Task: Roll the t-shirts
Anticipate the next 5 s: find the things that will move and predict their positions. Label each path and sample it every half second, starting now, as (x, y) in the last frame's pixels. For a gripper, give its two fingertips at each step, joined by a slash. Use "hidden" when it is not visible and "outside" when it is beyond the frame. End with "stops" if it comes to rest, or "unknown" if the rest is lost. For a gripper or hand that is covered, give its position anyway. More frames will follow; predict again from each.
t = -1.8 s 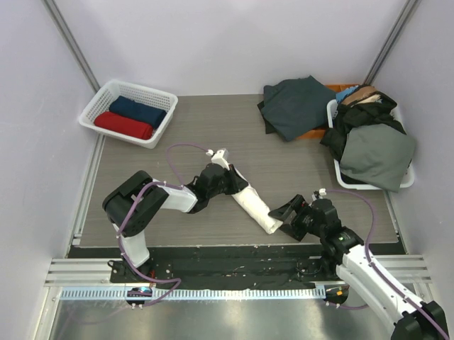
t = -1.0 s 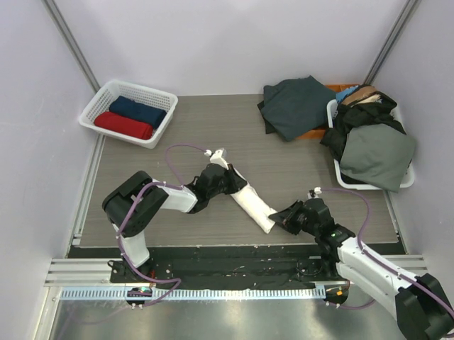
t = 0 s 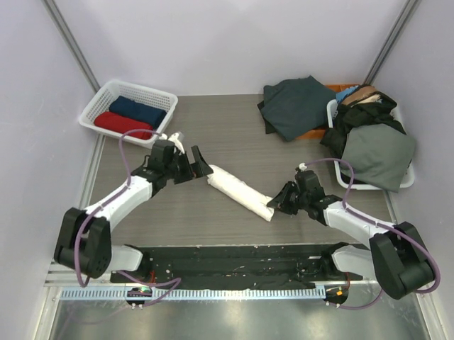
white perforated basket: (128, 113) (128, 113) (128, 113) (129, 113) (131, 115) (145, 119) (189, 132) stops
red rolled t-shirt: (123, 125) (123, 125) (123, 125) (124, 126) (126, 127) (141, 132) (185, 146) stops
navy rolled t-shirt: (138, 111) (138, 111) (138, 111) (138, 111) (140, 112) (152, 117) (190, 129) stops
robot's left gripper: (193, 177)/(212, 170) (207, 183)/(220, 174) (197, 179)/(213, 171) (161, 124)/(183, 119) (157, 125)/(172, 124) (182, 133)/(192, 131) (227, 141)/(243, 138) (207, 134)/(225, 132) (187, 183)/(210, 179) (196, 185)/(216, 179) (202, 183)/(217, 175)

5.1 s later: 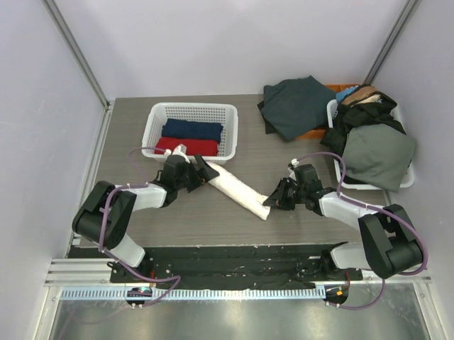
white rolled t-shirt: (236, 190) (235, 190) (234, 190) (233, 191) (223, 175) (202, 141) (194, 130) (193, 122) stops
robot's left gripper: (204, 182)/(218, 173) (206, 182)/(216, 173) (210, 178)/(215, 174) (210, 181)/(211, 181) (196, 163)/(197, 162) (170, 133)/(172, 132) (164, 126)/(165, 125) (164, 118)/(165, 117) stops
robot's right gripper: (265, 204)/(266, 205) (265, 204)/(266, 205) (265, 204)/(266, 205) (267, 207)/(268, 207) (262, 182)/(263, 182) (238, 140)/(239, 140) (224, 126)/(225, 126) (220, 120)/(221, 120) (218, 116)/(219, 116) (214, 110)/(218, 113) (221, 109)/(229, 112)

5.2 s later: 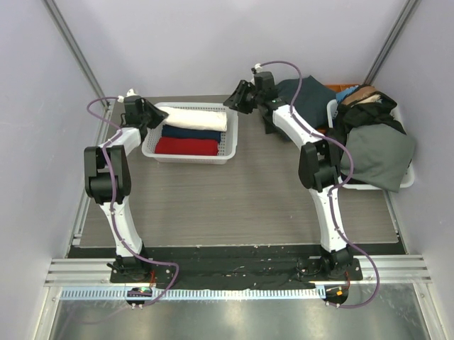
white rolled t-shirt: (192, 119) (192, 119) (192, 119) (191, 119) (191, 120) (191, 120) (191, 119) (191, 119) (179, 107) (167, 96) (167, 96)
white perforated basket: (190, 132) (190, 132) (190, 132) (190, 132) (190, 132) (190, 132) (190, 132) (190, 132) (176, 120) (162, 108) (162, 108)
red rolled t-shirt: (186, 147) (186, 147) (186, 147) (186, 147) (186, 147) (186, 147) (186, 147) (186, 147) (172, 134) (160, 121) (160, 121)
navy rolled t-shirt: (192, 130) (192, 130) (192, 130) (192, 130) (192, 130) (192, 130) (192, 130) (192, 130) (180, 119) (167, 109) (167, 109)
robot's left gripper: (166, 116)/(167, 114) (162, 120)/(168, 114) (157, 113)/(165, 105) (170, 107)/(170, 107) (174, 114)/(174, 114) (172, 107)/(173, 106) (192, 144)/(206, 138) (218, 173)/(233, 171) (199, 158)/(212, 153) (184, 147)/(197, 140) (182, 178)/(201, 175)
robot's right gripper: (223, 105)/(229, 108) (203, 115)/(203, 115) (199, 124)/(199, 124) (199, 123)/(199, 123) (199, 119)/(199, 119) (205, 118)/(205, 118) (233, 123)/(242, 126) (257, 145)/(264, 146) (220, 136)/(228, 137) (211, 136)/(220, 137) (250, 168)/(272, 168)

